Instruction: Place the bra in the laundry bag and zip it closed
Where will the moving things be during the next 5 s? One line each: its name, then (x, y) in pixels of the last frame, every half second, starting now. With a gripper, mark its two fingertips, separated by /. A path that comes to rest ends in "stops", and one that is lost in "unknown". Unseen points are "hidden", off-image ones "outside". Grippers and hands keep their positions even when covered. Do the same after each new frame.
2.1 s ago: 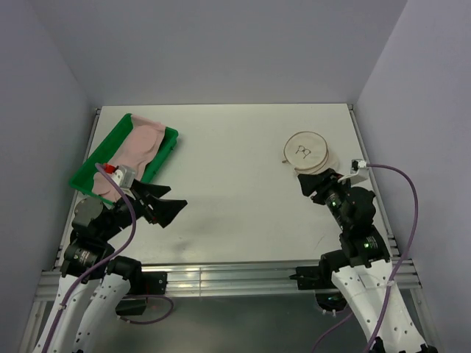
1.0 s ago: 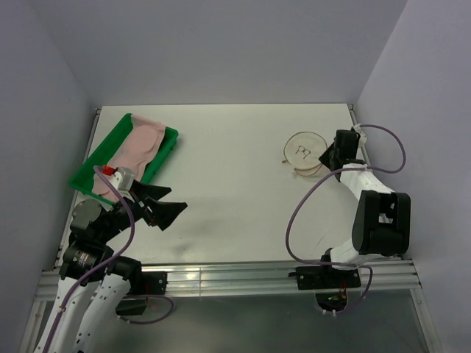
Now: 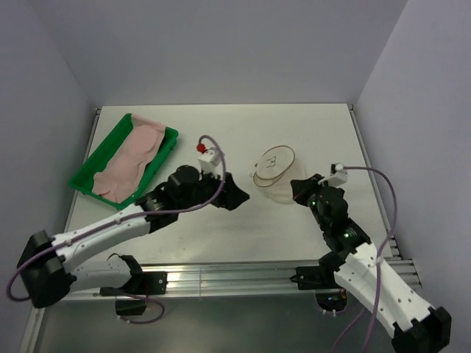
round mesh laundry bag: (279, 175) (279, 175) (279, 175) (268, 180) (249, 192) (240, 210) (234, 219) (231, 223) (236, 215) (243, 203) (242, 201)
robot's left gripper: (232, 188)/(248, 195) (271, 160)/(289, 171) (283, 166)/(284, 166) (255, 153)/(255, 153) (231, 191)/(231, 191) (230, 211)/(248, 215) (212, 194)/(234, 200) (214, 192)/(236, 200) (222, 203)/(222, 203) (217, 206)/(218, 206) (204, 162)/(223, 161)
robot's right gripper: (292, 181)/(292, 181) (299, 192)/(299, 192) (294, 198)/(294, 198) (277, 197)/(292, 202) (260, 171)/(262, 171) (239, 157)/(252, 156) (257, 202)/(273, 199) (253, 219)/(270, 216) (252, 195)/(252, 195) (227, 155)/(240, 156) (256, 165)/(265, 165)

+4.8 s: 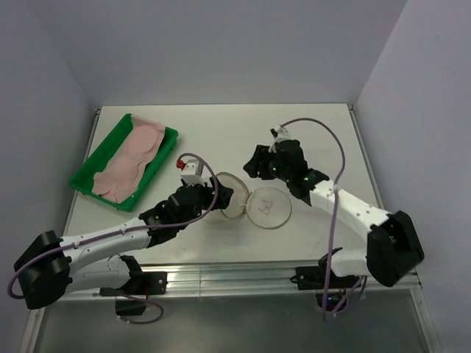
pink bra: (130, 160) (130, 160) (130, 160) (130, 160) (130, 159) (130, 158) (125, 130) (142, 108) (176, 128) (187, 143) (187, 155)
robot's left gripper: (213, 188)/(232, 189) (170, 128)/(184, 121) (134, 120)/(145, 116) (122, 140)/(138, 136) (124, 148)/(138, 144) (130, 144)/(130, 144) (121, 109)/(121, 109) (130, 91)/(130, 91) (165, 98)/(165, 98) (185, 129)/(185, 129) (189, 131)/(189, 131)
robot's right gripper: (244, 167)/(256, 167) (261, 171)/(267, 172) (261, 170)/(266, 170) (260, 170)/(266, 170) (260, 169)/(266, 169) (259, 170)/(265, 169) (245, 160)/(262, 158) (228, 154)/(243, 149) (200, 151)/(218, 134) (199, 173)/(217, 152) (197, 163)/(219, 145)

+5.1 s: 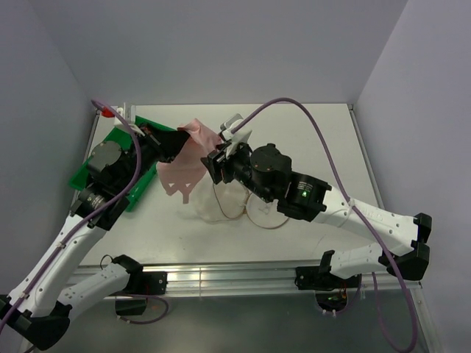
pink bra: (187, 160) (176, 159) (189, 164) (199, 169) (195, 167) (198, 172) (201, 169) (210, 186) (207, 211) (208, 217) (217, 220)
robot's left gripper: (188, 132)/(188, 132) (175, 143)/(191, 146) (165, 159)/(185, 175) (184, 173)/(197, 193) (193, 176)/(201, 188) (196, 174)/(198, 176) (204, 158)/(204, 158) (211, 170)/(211, 170) (212, 198)/(212, 198) (210, 204)/(210, 204) (211, 193)/(206, 218)
robot's right gripper: (201, 159)/(217, 147) (211, 146)/(211, 146) (222, 143)/(222, 143) (224, 146)/(224, 146) (225, 146)/(225, 146) (239, 158)/(239, 158) (237, 206)/(248, 183) (241, 184)/(258, 158) (232, 200)/(238, 167) (231, 204)/(231, 191) (234, 196)/(234, 196)

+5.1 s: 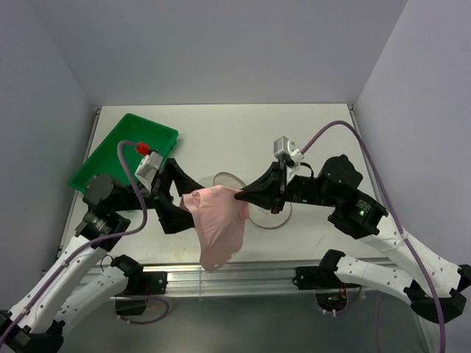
pink bra: (219, 221) (212, 203) (211, 207) (210, 211) (212, 216) (211, 221) (213, 219) (226, 200) (245, 178) (255, 179) (253, 181)
robot's left gripper: (210, 193)/(206, 219) (199, 197)/(198, 227) (206, 187)/(208, 210) (210, 194)/(210, 195) (213, 209)/(213, 209) (215, 211)/(215, 211) (215, 211)/(215, 211) (199, 169)/(210, 186) (201, 183)/(212, 185) (212, 186)/(225, 186) (208, 183)/(219, 184)
robot's right gripper: (235, 193)/(235, 193) (239, 183)/(239, 183) (236, 182)/(236, 182) (234, 199)/(236, 195) (233, 215)/(238, 185) (219, 230)/(220, 205) (214, 222)/(215, 216) (221, 206)/(221, 206) (254, 176)/(255, 175) (258, 180)/(258, 179) (257, 180)/(257, 180)

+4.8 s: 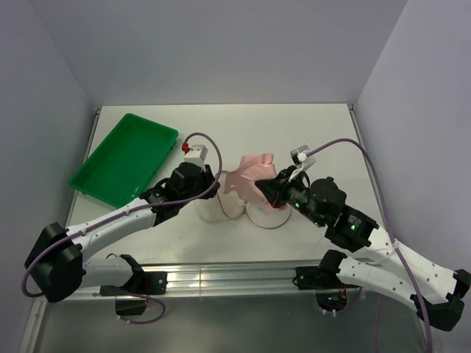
pink bra: (253, 182) (253, 180) (253, 181) (253, 183) (252, 188) (247, 196) (240, 201) (232, 198) (229, 195) stops
robot's left gripper: (214, 184)/(219, 184) (206, 183)/(216, 184) (205, 180)/(217, 181) (210, 183)/(213, 183) (223, 183)/(223, 183) (225, 187)/(225, 187) (225, 188)/(225, 188) (227, 192)/(227, 192) (231, 201)/(231, 201) (230, 199)/(230, 199) (231, 193)/(231, 193)
robot's right gripper: (257, 181)/(258, 181) (256, 179)/(256, 179) (260, 177)/(261, 177) (257, 179)/(257, 179) (256, 179)/(256, 179) (241, 193)/(242, 193) (230, 206)/(231, 206) (225, 201)/(225, 201) (229, 190)/(229, 190) (228, 189)/(241, 195) (243, 199)/(247, 199)

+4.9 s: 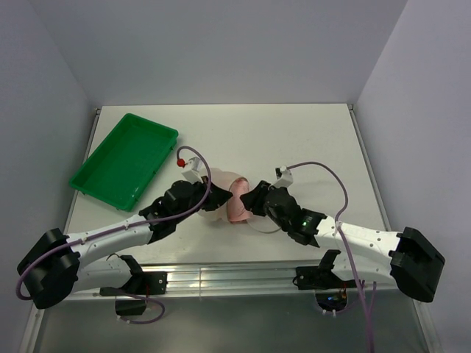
pink bra: (229, 195) (225, 201) (250, 201) (242, 199) (234, 201) (233, 202) (233, 203) (232, 203) (235, 204) (250, 191) (239, 205)
round mesh laundry bag: (238, 201) (235, 207) (257, 206) (255, 202) (247, 203) (246, 204) (246, 204) (245, 204) (244, 200) (257, 188) (253, 192)
robot's left gripper: (231, 193)/(231, 193) (231, 197)/(231, 197) (244, 195)/(244, 195) (251, 210)/(251, 210) (242, 202)/(242, 202) (237, 199)/(237, 199) (236, 201)/(236, 201) (234, 201)/(234, 201) (232, 199)/(232, 199) (231, 183)/(231, 183) (232, 181)/(232, 181)
robot's right gripper: (241, 196)/(247, 198) (236, 202)/(236, 202) (252, 192)/(252, 192) (253, 202)/(253, 202) (238, 198)/(255, 200) (268, 193)/(276, 195) (289, 204)/(301, 209) (288, 208)/(293, 211) (289, 196)/(289, 196) (305, 161)/(305, 161) (295, 173)/(295, 173)

